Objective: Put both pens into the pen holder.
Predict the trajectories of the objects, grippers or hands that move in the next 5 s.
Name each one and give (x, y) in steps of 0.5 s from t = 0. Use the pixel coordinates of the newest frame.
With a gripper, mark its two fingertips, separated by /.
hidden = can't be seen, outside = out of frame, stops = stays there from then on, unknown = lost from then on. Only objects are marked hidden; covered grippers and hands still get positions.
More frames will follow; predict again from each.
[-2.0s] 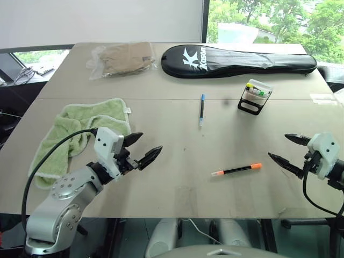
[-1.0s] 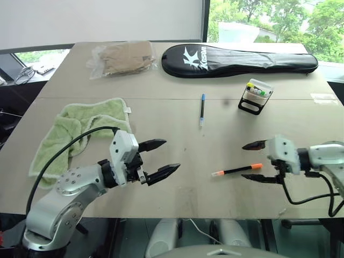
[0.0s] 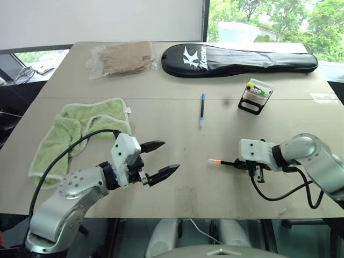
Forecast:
orange and black pen: (234, 164) (230, 156) (227, 125) (248, 55) (254, 61) (249, 66) (232, 83) (223, 92) (219, 100) (225, 114) (248, 141)
left gripper: (165, 142)/(180, 164) (165, 137)/(181, 158) (166, 126)/(183, 145) (166, 113)/(185, 129) (168, 112)/(187, 128) (167, 113)/(186, 130) (167, 113)/(186, 132) (164, 116)/(183, 133) (161, 118)/(180, 135) stops
right gripper: (235, 162)/(233, 166) (229, 154)/(228, 157) (227, 124)/(225, 127) (249, 58)/(246, 60) (255, 63)/(253, 66) (250, 67)/(247, 70) (267, 62)/(243, 76) (251, 77)/(233, 89) (230, 95)/(219, 104) (229, 116)/(226, 120) (256, 142)/(254, 146)

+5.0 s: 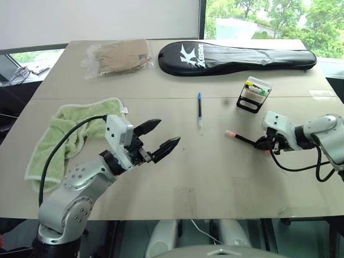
orange and black pen: (248, 141) (249, 142) (252, 144) (249, 72) (245, 58) (248, 69) (250, 81) (251, 91) (253, 92) (258, 93) (249, 91)
blue and black pen: (200, 109) (201, 109) (203, 109) (198, 109) (197, 109) (197, 109) (197, 109) (197, 109) (199, 109) (199, 110) (209, 113)
left gripper: (161, 120)/(181, 137) (161, 120)/(180, 137) (161, 120)/(180, 137) (173, 112)/(190, 135) (173, 108)/(191, 131) (171, 109)/(189, 131) (171, 108)/(190, 125) (177, 106)/(195, 116) (197, 107)/(204, 109) (199, 111)/(202, 113) (200, 117)/(203, 121)
right gripper: (256, 142)/(254, 146) (247, 138)/(243, 146) (236, 135)/(233, 139) (247, 53)/(240, 56) (243, 40)/(237, 44) (244, 53)/(239, 58) (253, 55)/(241, 69) (262, 63)/(241, 86) (252, 114)/(239, 137) (251, 116)/(235, 134) (232, 113)/(220, 117)

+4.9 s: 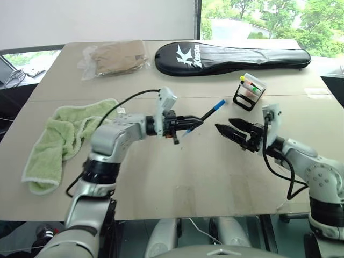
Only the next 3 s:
blue and black pen: (204, 118) (231, 94) (258, 71) (265, 69) (263, 74) (258, 82) (253, 89)
left gripper: (202, 119)/(204, 122) (192, 109)/(198, 116) (183, 98)/(192, 109) (185, 101)/(195, 115) (187, 104)/(198, 120) stops
right gripper: (228, 119)/(215, 124) (247, 86)/(238, 89) (265, 52)/(261, 55) (268, 48)/(263, 51) (266, 54)/(261, 58) (262, 63)/(257, 66) (257, 71)/(254, 74)

